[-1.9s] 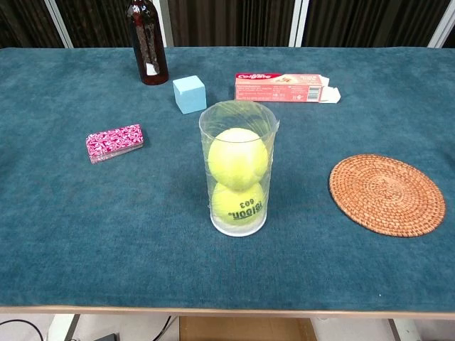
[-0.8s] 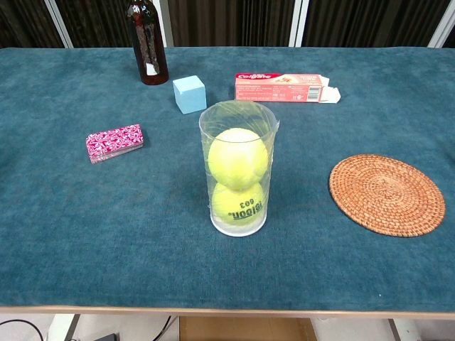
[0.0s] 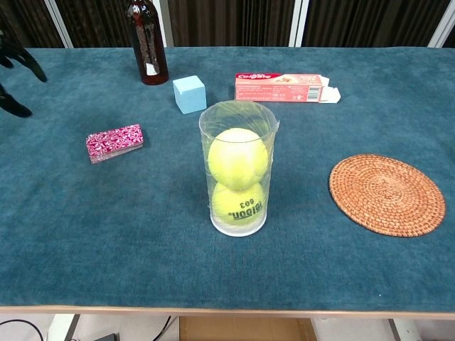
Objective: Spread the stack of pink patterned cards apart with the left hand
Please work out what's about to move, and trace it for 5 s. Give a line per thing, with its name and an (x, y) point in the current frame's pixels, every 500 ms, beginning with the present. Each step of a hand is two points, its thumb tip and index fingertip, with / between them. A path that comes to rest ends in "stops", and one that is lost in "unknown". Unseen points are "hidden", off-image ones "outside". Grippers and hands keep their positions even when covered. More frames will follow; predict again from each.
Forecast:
left robot hand: (30, 114)/(45, 80) (75, 131)/(79, 108) (93, 140)/(99, 113) (107, 147)/(111, 119) (113, 153)/(117, 126) (114, 156)/(117, 129) (115, 158)/(117, 131) (115, 158)/(117, 131) (112, 157)/(113, 130) (110, 151)/(112, 124) (105, 162)/(114, 131)

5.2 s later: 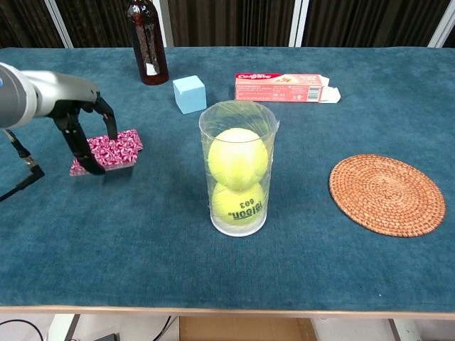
pink patterned card stack: (105, 155) (125, 175) (136, 175) (142, 177) stops
left robot hand: (102, 173)/(114, 139) (118, 193)/(134, 158) (129, 193)/(144, 158) (135, 195)/(152, 160) (138, 189)/(156, 150) (123, 154)/(136, 113) (91, 138)/(91, 106) (106, 148)/(109, 116) (116, 160)/(118, 128) (114, 162)/(117, 131) (116, 164)/(118, 132)

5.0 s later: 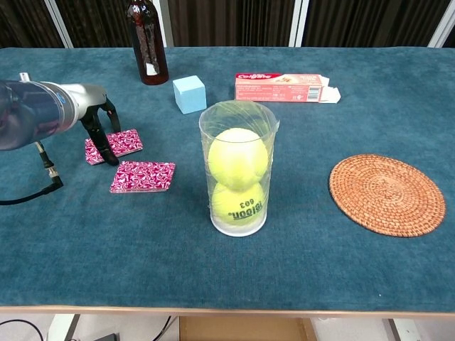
pink patterned card stack: (114, 146) (113, 147) (113, 147) (112, 146) (110, 144) (107, 141) (104, 127) (106, 115) (131, 107) (133, 113) (132, 115)
left robot hand: (116, 164)/(118, 132) (117, 164)/(119, 133) (115, 163)/(117, 134) (114, 162)/(116, 134) (112, 158)/(115, 131) (109, 155)/(112, 128) (105, 140)/(109, 115) (106, 127)/(110, 103) (132, 119)/(135, 95) (135, 124)/(139, 99) (128, 110)/(137, 75)

